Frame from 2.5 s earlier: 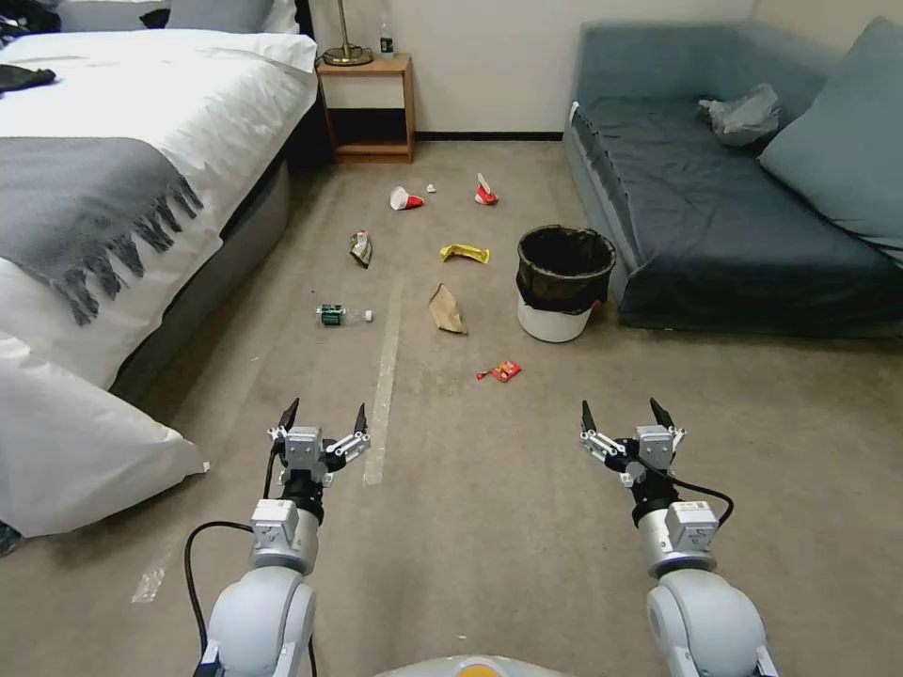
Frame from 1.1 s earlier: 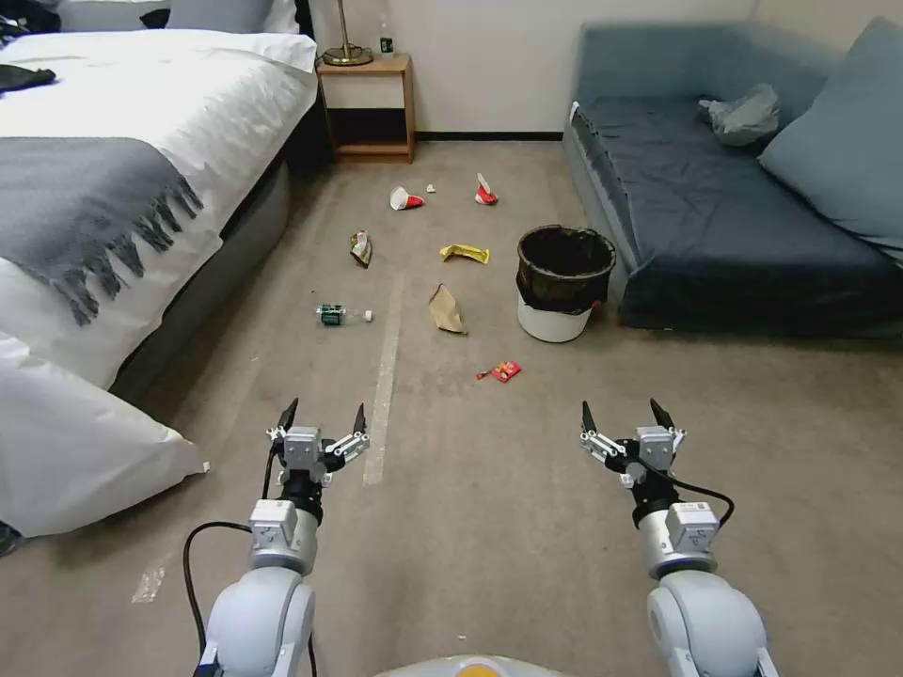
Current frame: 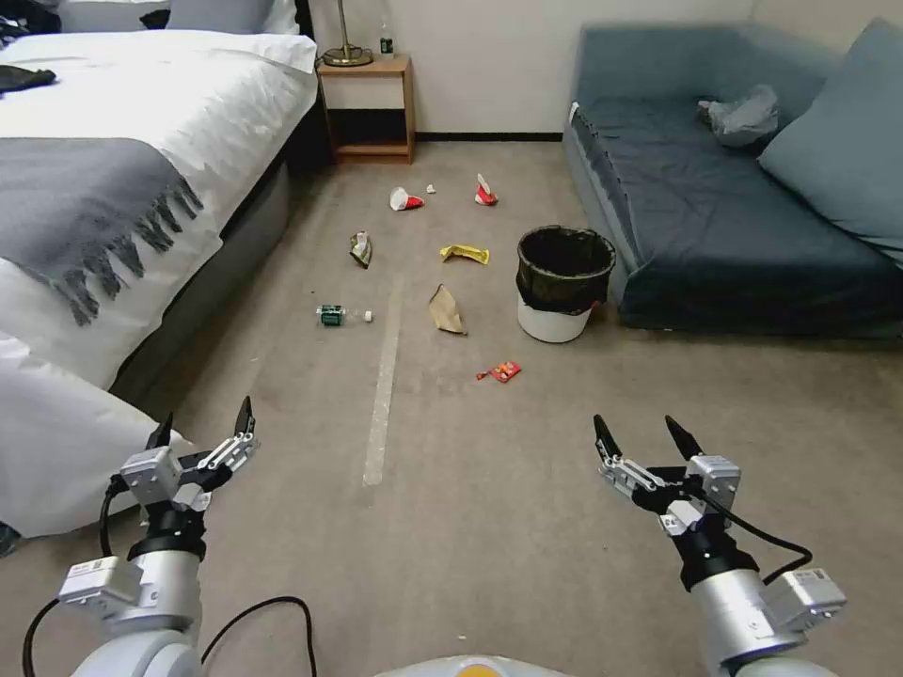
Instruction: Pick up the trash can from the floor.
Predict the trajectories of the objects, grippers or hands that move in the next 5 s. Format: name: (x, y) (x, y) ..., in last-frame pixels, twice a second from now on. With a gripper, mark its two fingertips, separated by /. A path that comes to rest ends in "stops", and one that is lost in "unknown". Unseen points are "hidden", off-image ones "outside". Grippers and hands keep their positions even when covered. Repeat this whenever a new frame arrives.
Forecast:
white trash can with black liner: (563, 282) (526, 280) (489, 277) (469, 276) (457, 276) (457, 278) (456, 285) (457, 295) (456, 315) (456, 341) (456, 372)

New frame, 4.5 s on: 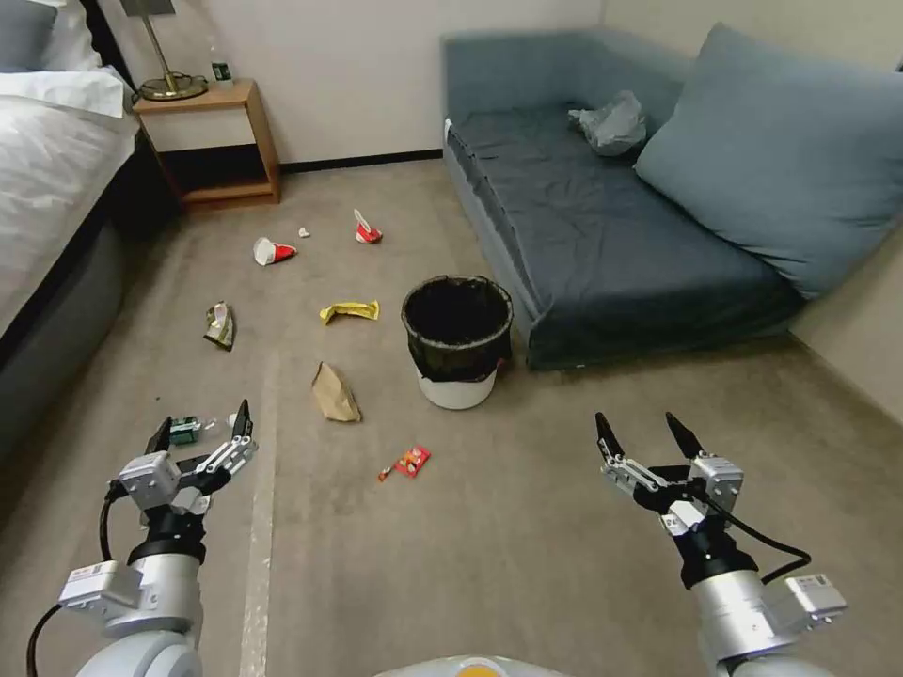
white trash can with black liner: (456, 341) (456, 372) (456, 410) (455, 428) (454, 432) (454, 432) (454, 432) (454, 433) (454, 435) (454, 437) (441, 434)
robot's left gripper: (165, 418)/(242, 398) (166, 419)/(243, 399) (167, 419)/(243, 399) (169, 419)/(245, 399) (212, 374)/(276, 355) (292, 368)/(345, 362) (356, 376)/(405, 374) (378, 405)/(424, 402) (394, 413)/(425, 410) (398, 414)/(403, 413) (383, 404)/(385, 404)

